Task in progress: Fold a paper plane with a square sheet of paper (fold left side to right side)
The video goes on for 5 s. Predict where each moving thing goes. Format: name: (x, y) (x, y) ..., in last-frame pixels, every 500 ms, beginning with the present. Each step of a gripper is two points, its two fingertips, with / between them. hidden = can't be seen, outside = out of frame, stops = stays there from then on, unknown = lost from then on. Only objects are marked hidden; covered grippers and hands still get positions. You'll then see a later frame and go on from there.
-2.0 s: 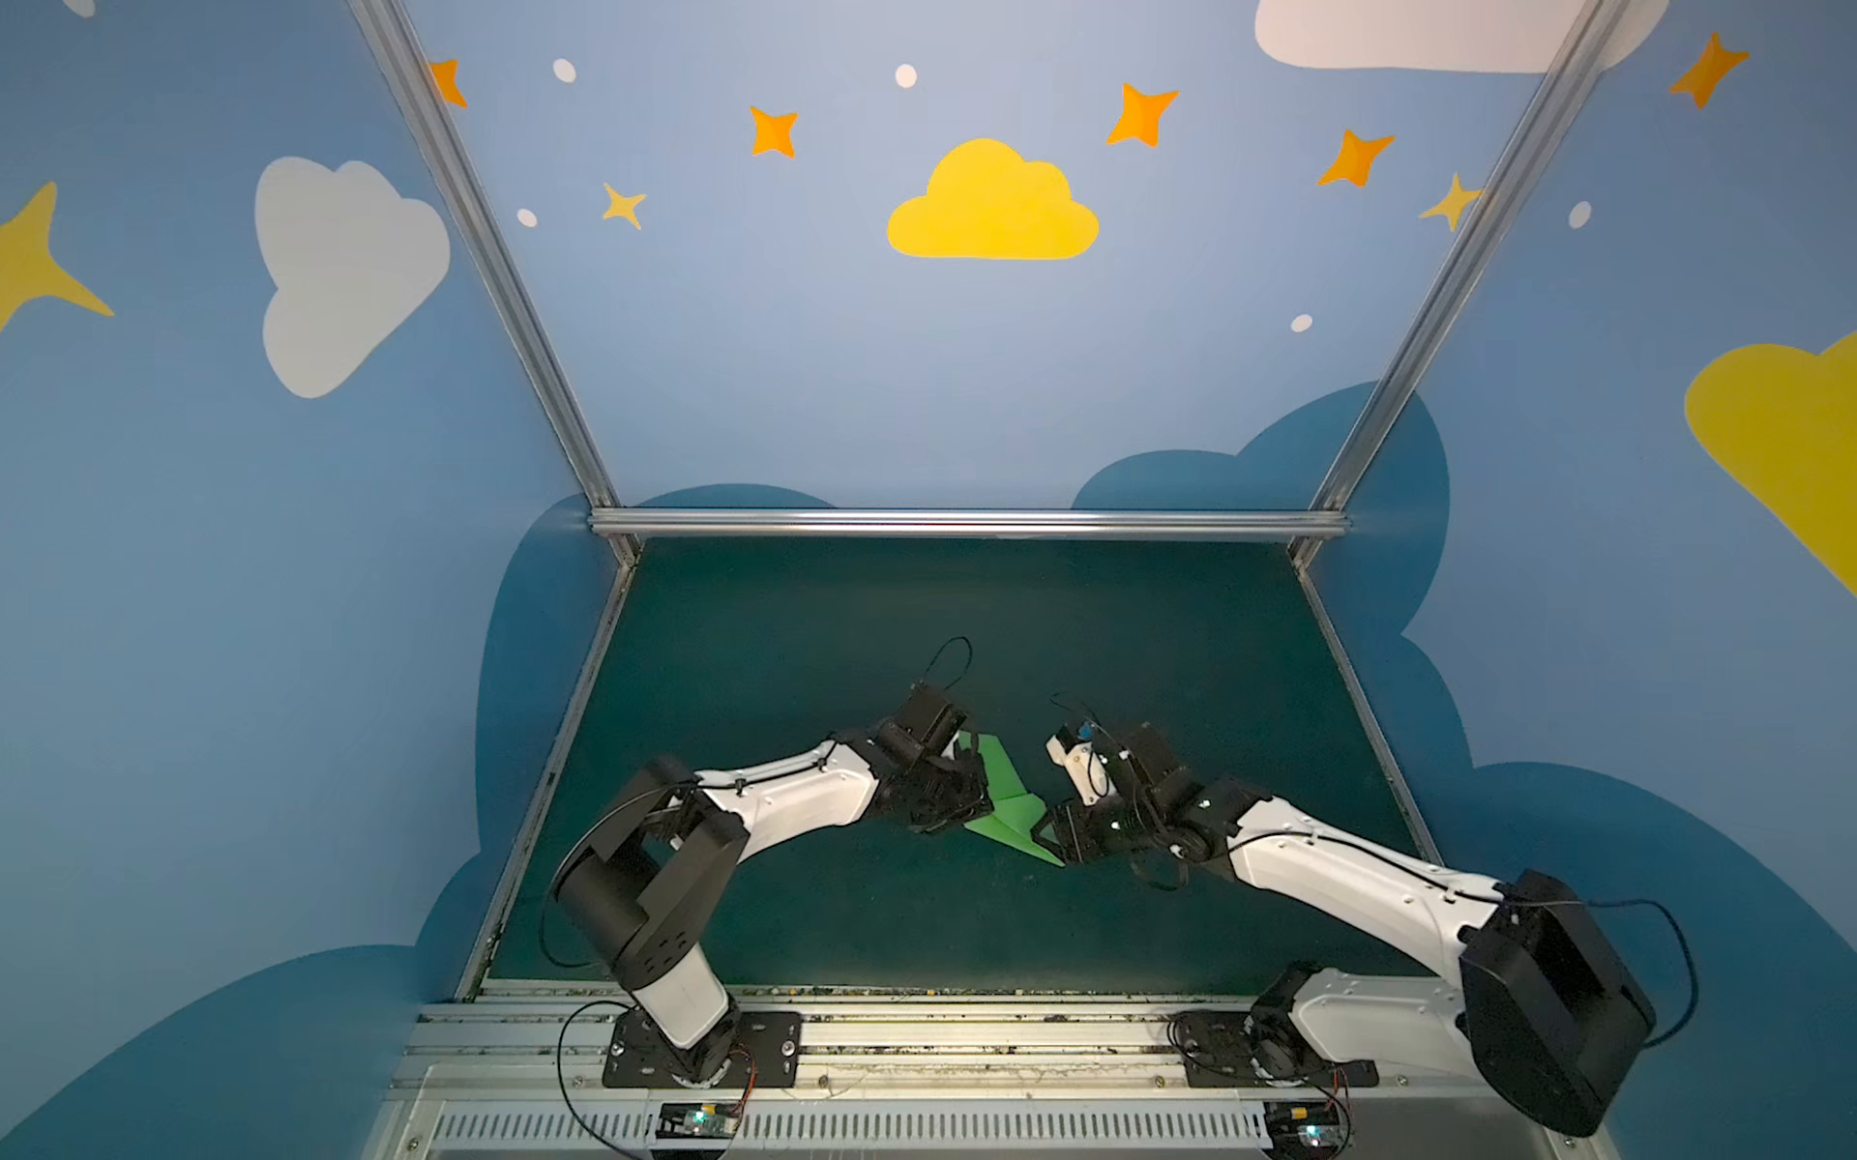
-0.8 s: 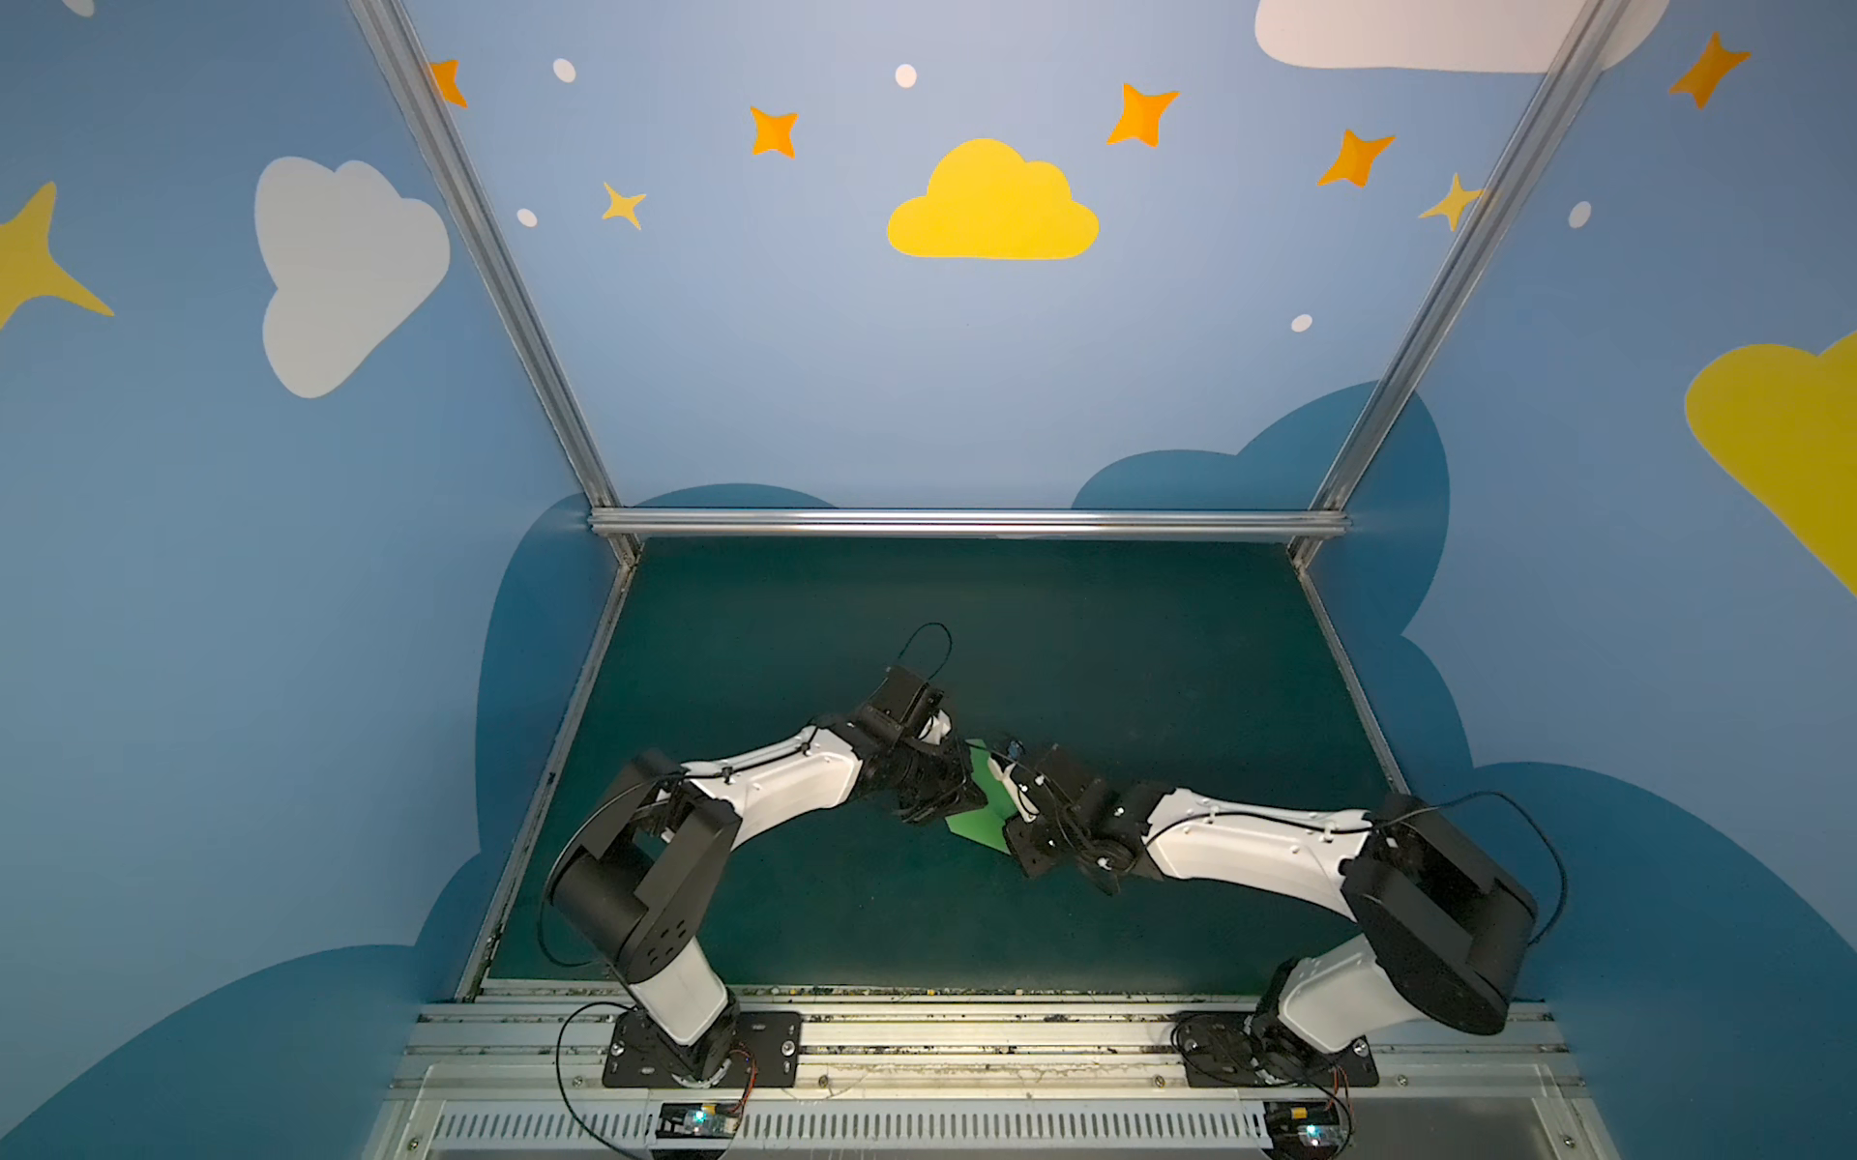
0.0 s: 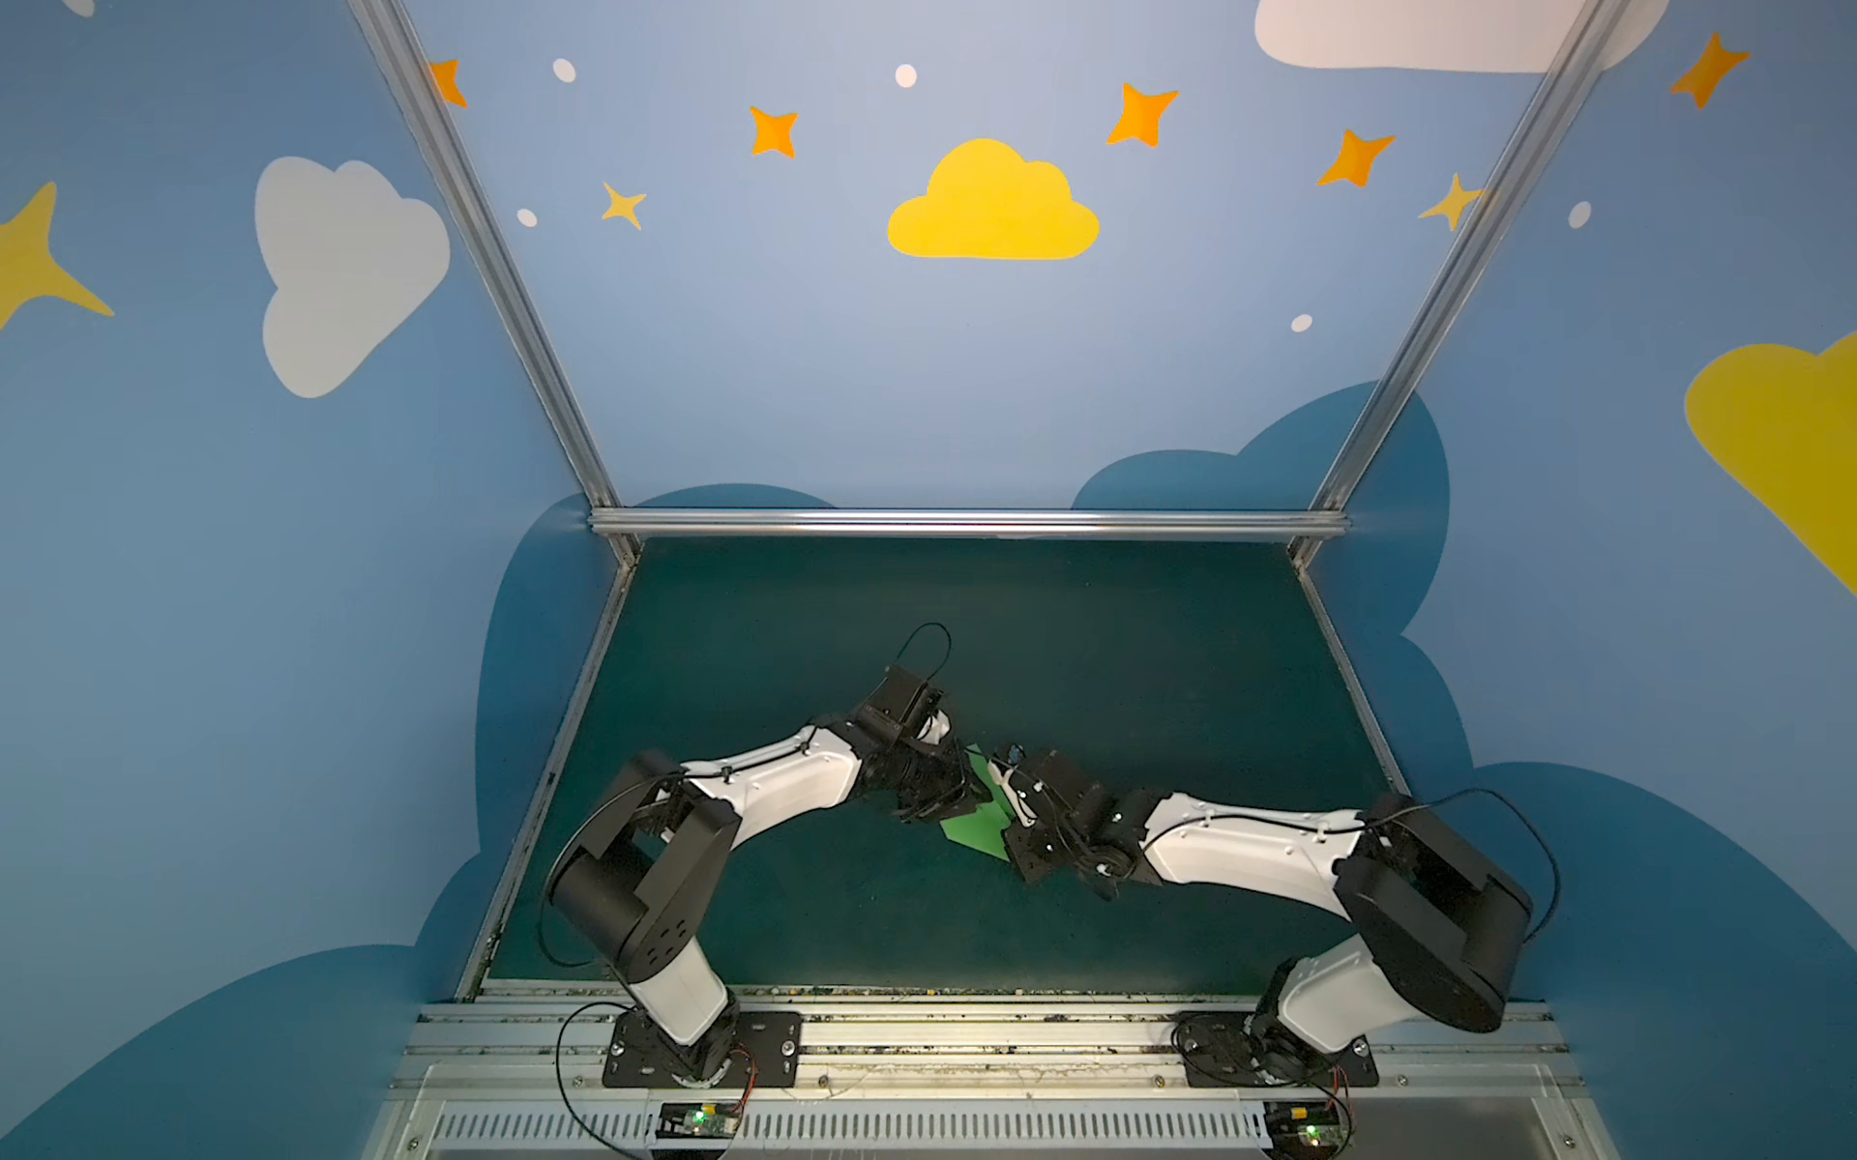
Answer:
left gripper: (978, 803)/(975, 797) (960, 769)/(959, 763) (949, 776)/(948, 768) (959, 796)/(958, 787) (990, 808)/(993, 802) (1003, 812)/(1006, 803) stops

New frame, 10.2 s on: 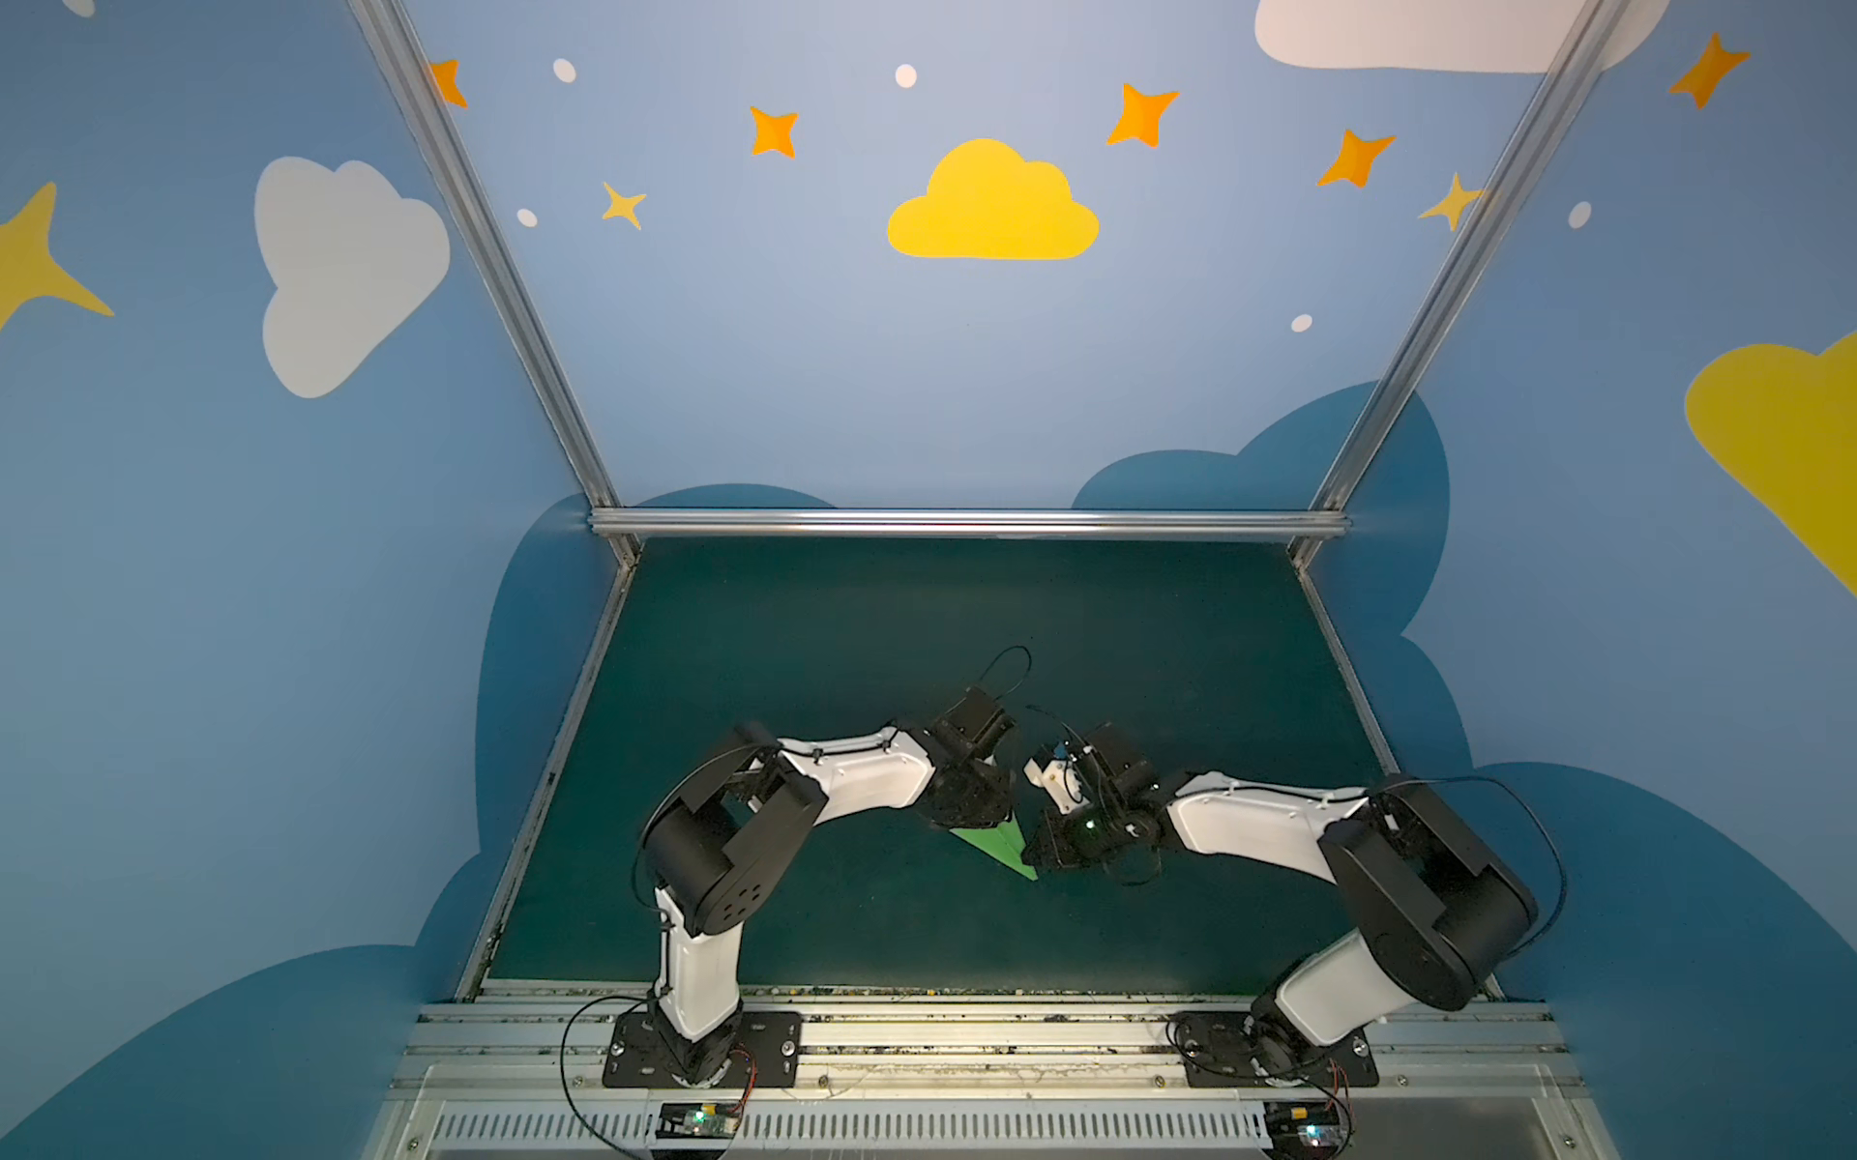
left gripper: (1004, 821)/(1007, 812) (1004, 821)/(1007, 812) (1003, 821)/(1006, 812) (1001, 821)/(1004, 812) (1000, 820)/(1003, 811) (987, 811)/(989, 802) (954, 789)/(957, 781) (916, 762)/(918, 753) (910, 753)/(912, 745) (1010, 814)/(1010, 805) (1010, 834)/(1010, 825)

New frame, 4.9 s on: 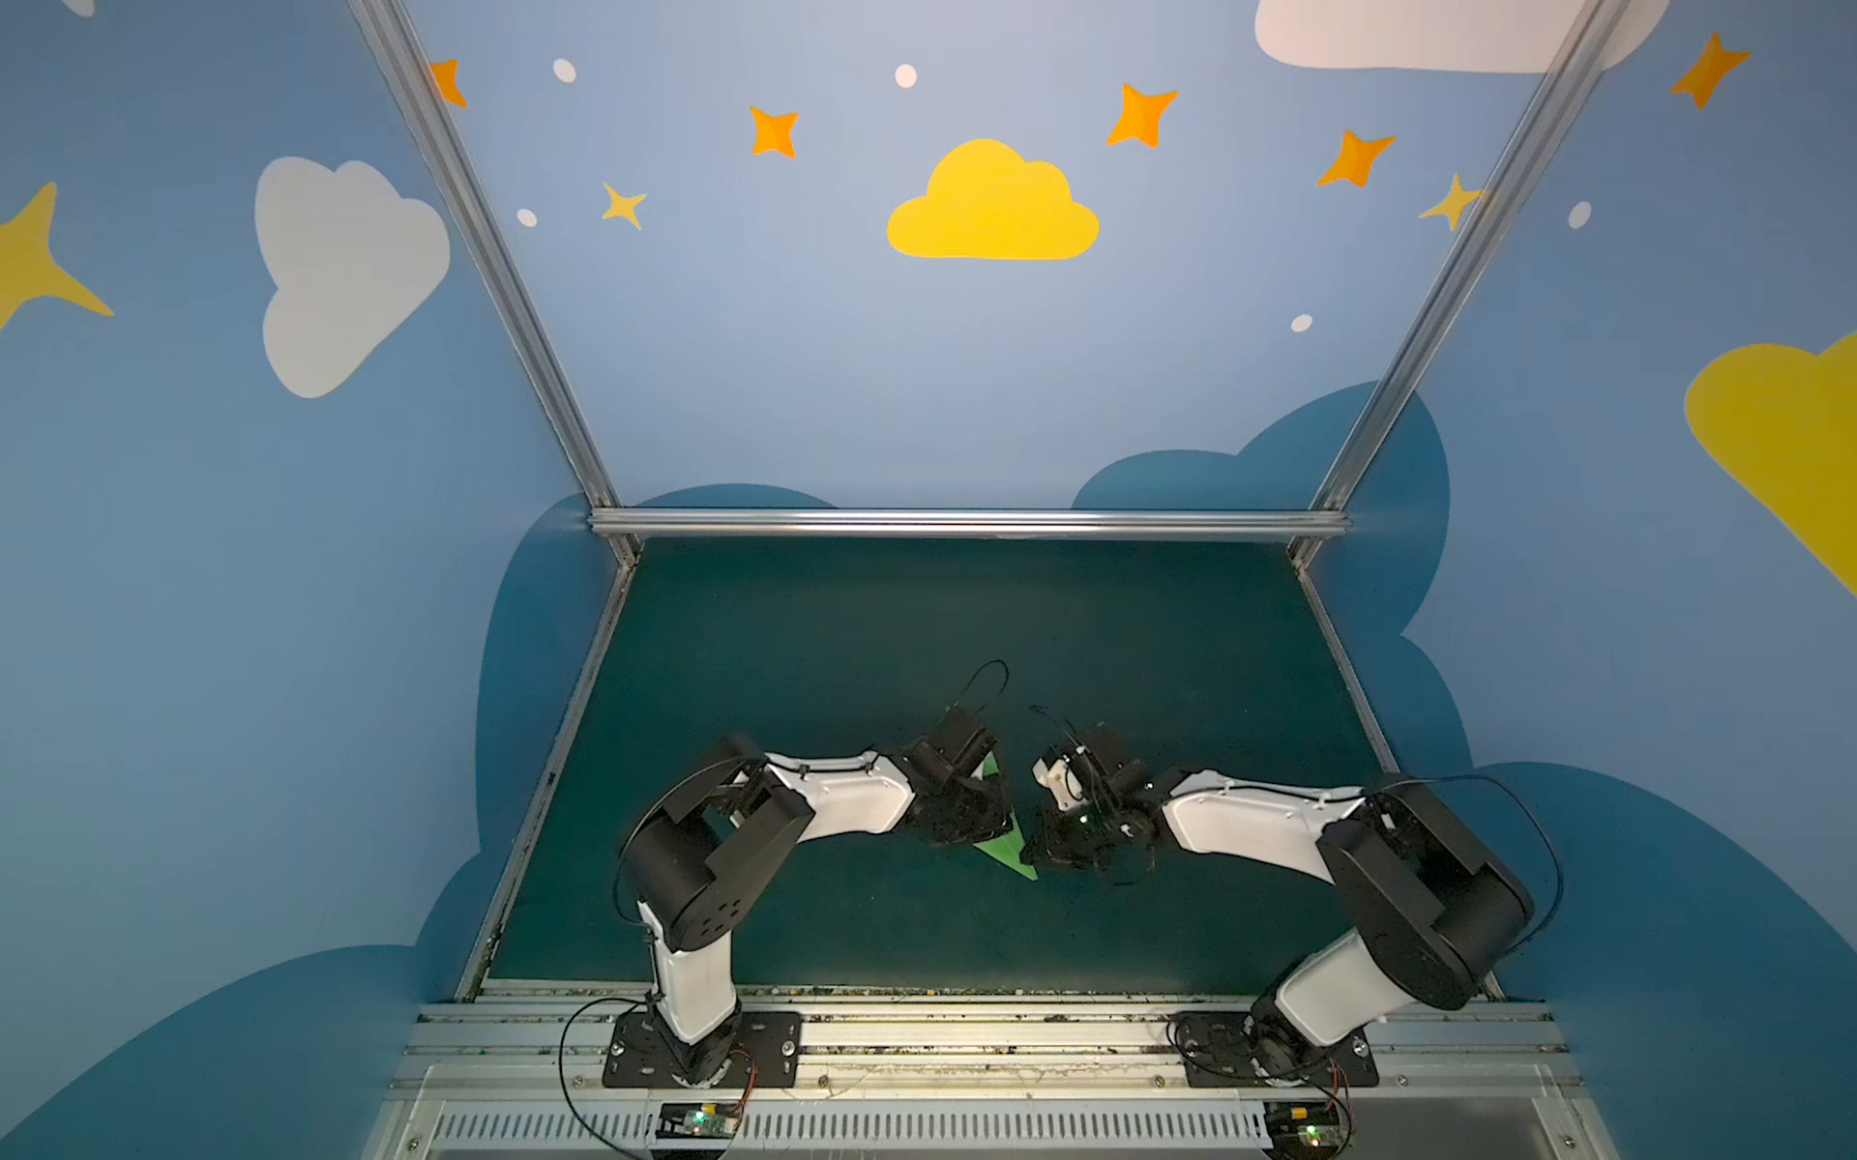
left gripper: (1010, 832)/(1010, 824) (1014, 840)/(1014, 832) (1020, 848)/(1020, 840) (1010, 841)/(1010, 832) (995, 822)/(995, 814) (975, 799)/(975, 790) (946, 779)/(947, 770) (902, 761)/(905, 752) (941, 759)/(942, 751) (974, 771)/(975, 763) (969, 780)/(972, 771)

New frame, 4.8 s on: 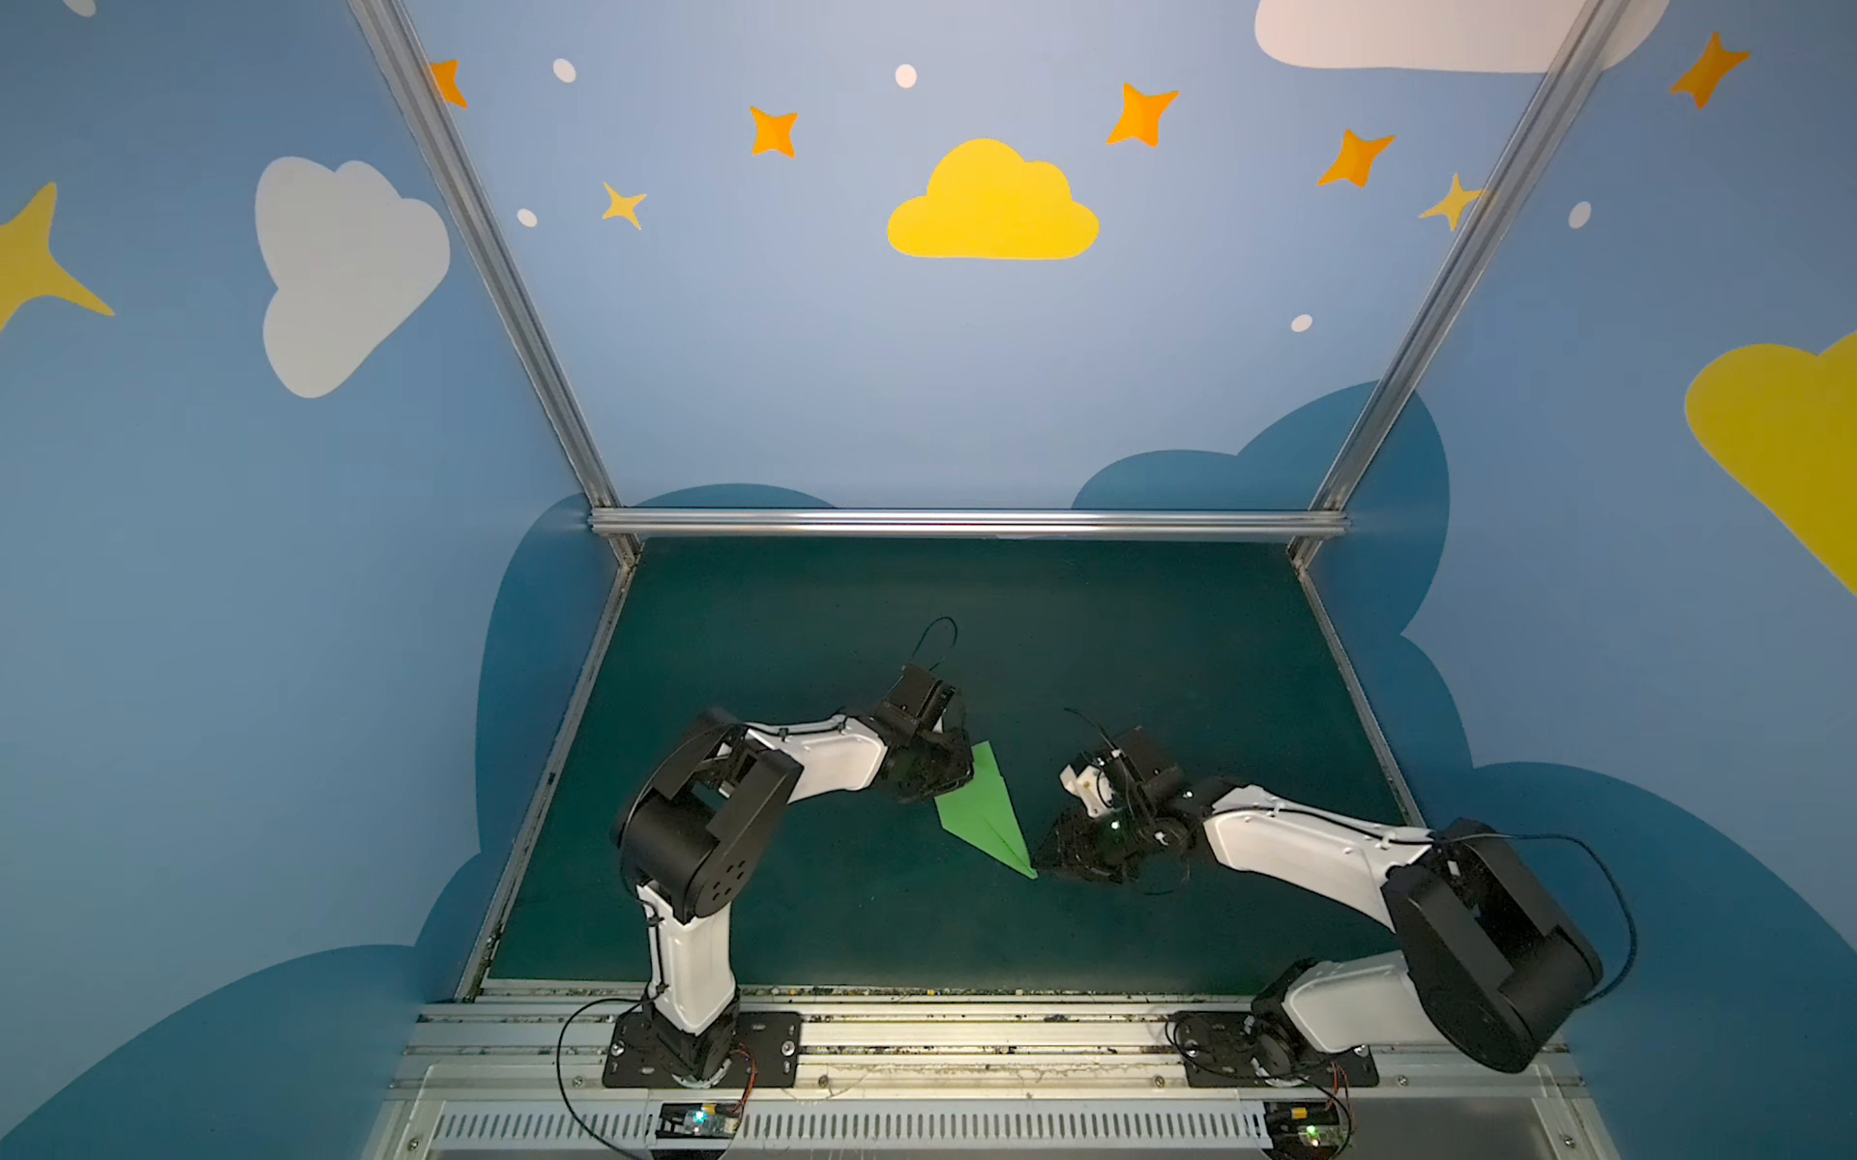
green folded paper: (981, 800) (981, 800) (981, 800) (1005, 745) (1079, 669) (1096, 706) (1073, 775) (1071, 777) (1070, 778) (1056, 788) (1033, 800)
left gripper: (969, 780)/(972, 771) (969, 780)/(972, 771) (969, 780)/(972, 771) (947, 747)/(949, 737) (884, 713)/(889, 696) (841, 705)/(846, 683) (830, 705)/(836, 683) (847, 707)/(853, 690) (884, 717)/(890, 704) (911, 724)/(914, 713) (946, 742)/(949, 734)
right gripper: (1050, 870)/(1039, 855) (1040, 878)/(1026, 862) (1034, 876)/(1021, 862) (1047, 803)/(1041, 793) (1101, 729)/(1095, 719) (1015, 778)/(1006, 766) (946, 833)/(935, 823) (1093, 788)/(1079, 782) (1094, 801)/(1083, 792) (1056, 824)/(1050, 816) (1024, 833)/(1018, 823)

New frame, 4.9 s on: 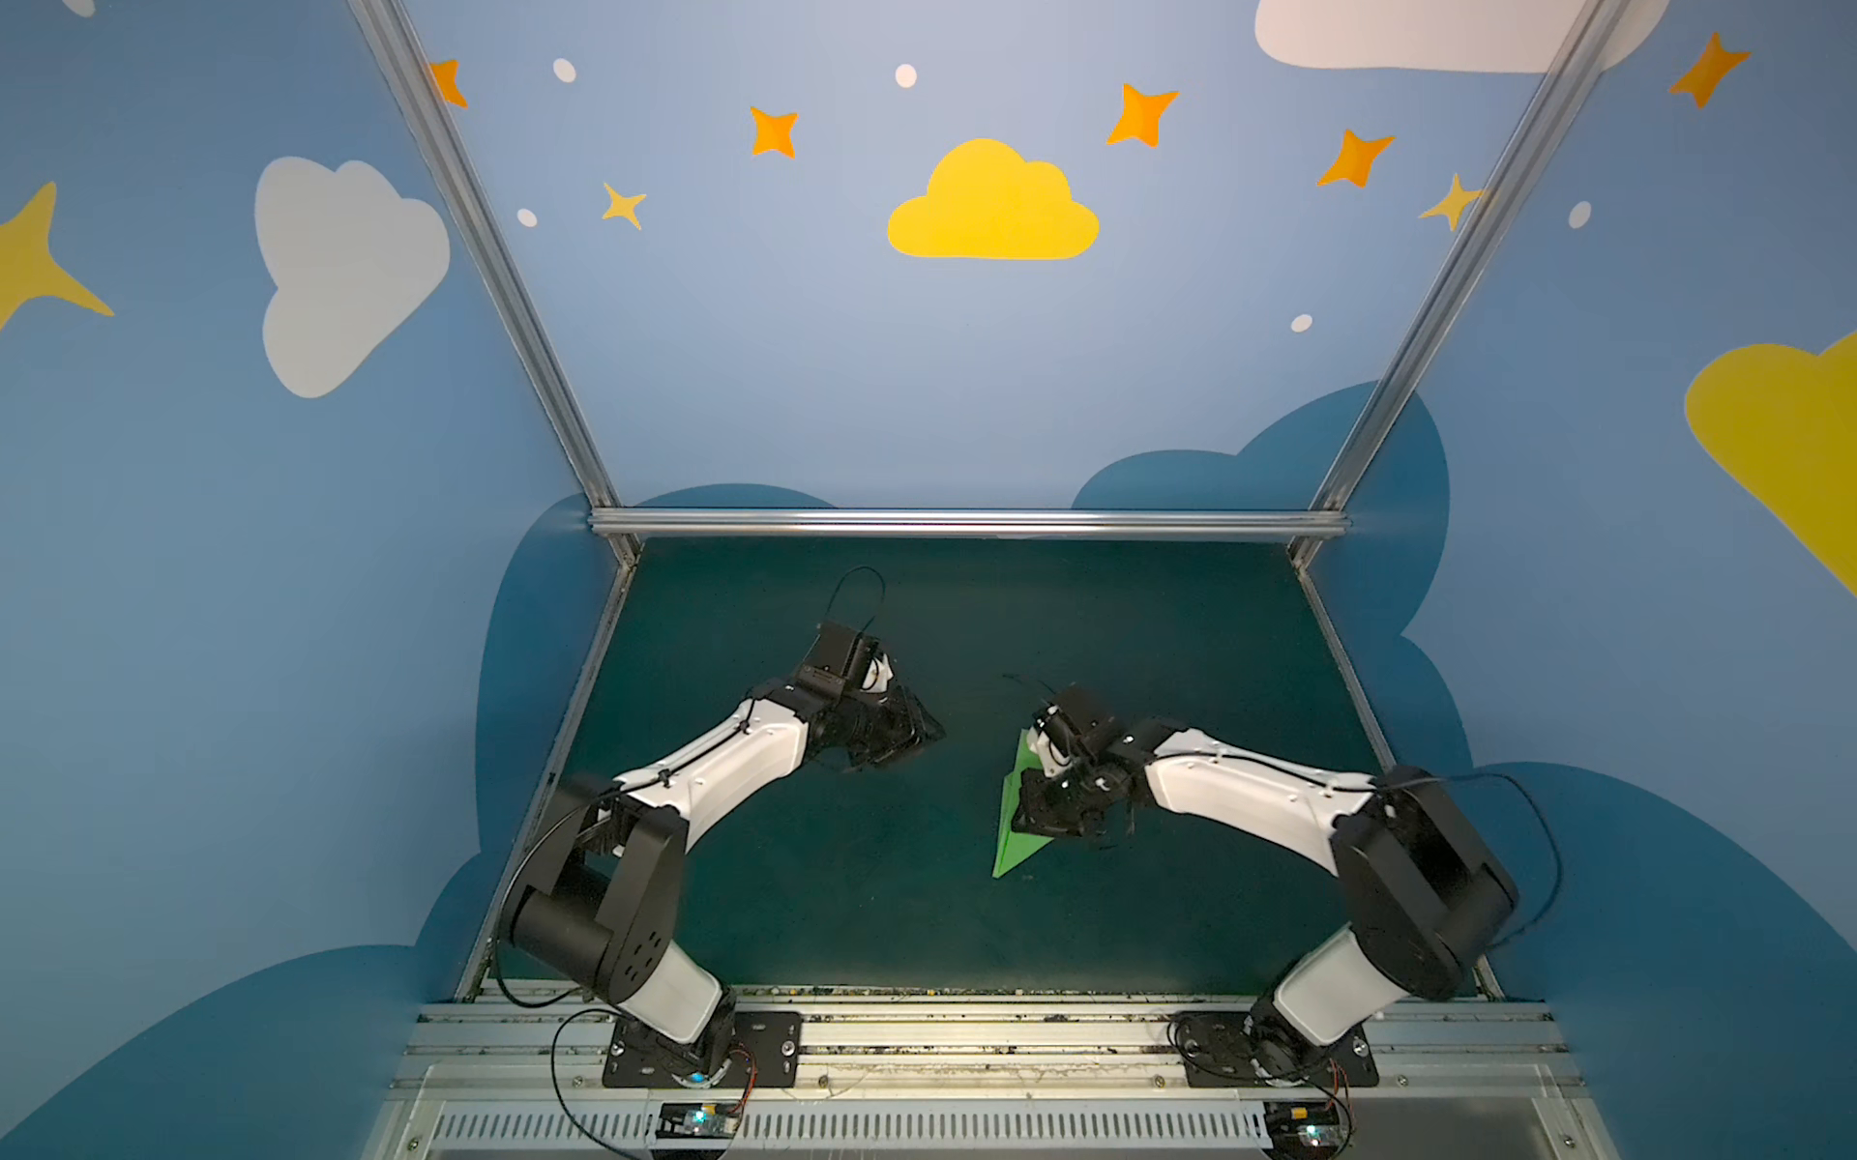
left gripper: (940, 737)/(943, 728) (972, 765)/(974, 757) (1004, 794)/(1005, 785) (1019, 809)/(1019, 800) (1016, 809)/(1016, 800) (1019, 811)/(1020, 801) (1029, 824)/(1031, 812) (1050, 859)/(1050, 847) (1065, 862)/(1065, 851) stops
right gripper: (1018, 832)/(1013, 824) (1048, 833)/(1038, 819) (1078, 835)/(1063, 814) (1090, 835)/(1072, 812) (1078, 827)/(1064, 808) (1068, 818)/(1058, 805) stops

